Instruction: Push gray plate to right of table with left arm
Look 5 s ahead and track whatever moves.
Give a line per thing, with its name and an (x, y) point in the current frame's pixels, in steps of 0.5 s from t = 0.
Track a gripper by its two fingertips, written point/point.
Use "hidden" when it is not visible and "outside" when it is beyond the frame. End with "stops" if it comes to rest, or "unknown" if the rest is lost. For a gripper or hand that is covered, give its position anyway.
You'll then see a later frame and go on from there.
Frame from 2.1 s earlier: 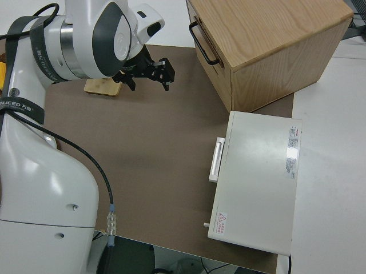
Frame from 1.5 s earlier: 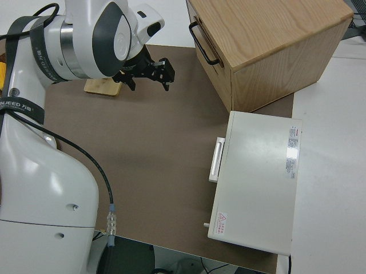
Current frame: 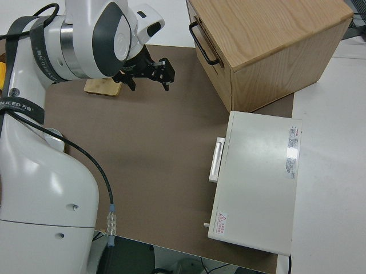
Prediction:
gray plate: (45, 147) (61, 148) (78, 151) (97, 157) (114, 162) (128, 164) (137, 165) (146, 167) stops
left gripper: outside outside (58, 148)/(57, 154) (77, 155)/(76, 161) (94, 161)/(94, 167) (108, 165)/(108, 170) (117, 167)/(117, 172) (126, 169)/(125, 174) (133, 166)/(119, 173) (128, 158)/(106, 165) (116, 150)/(94, 154)

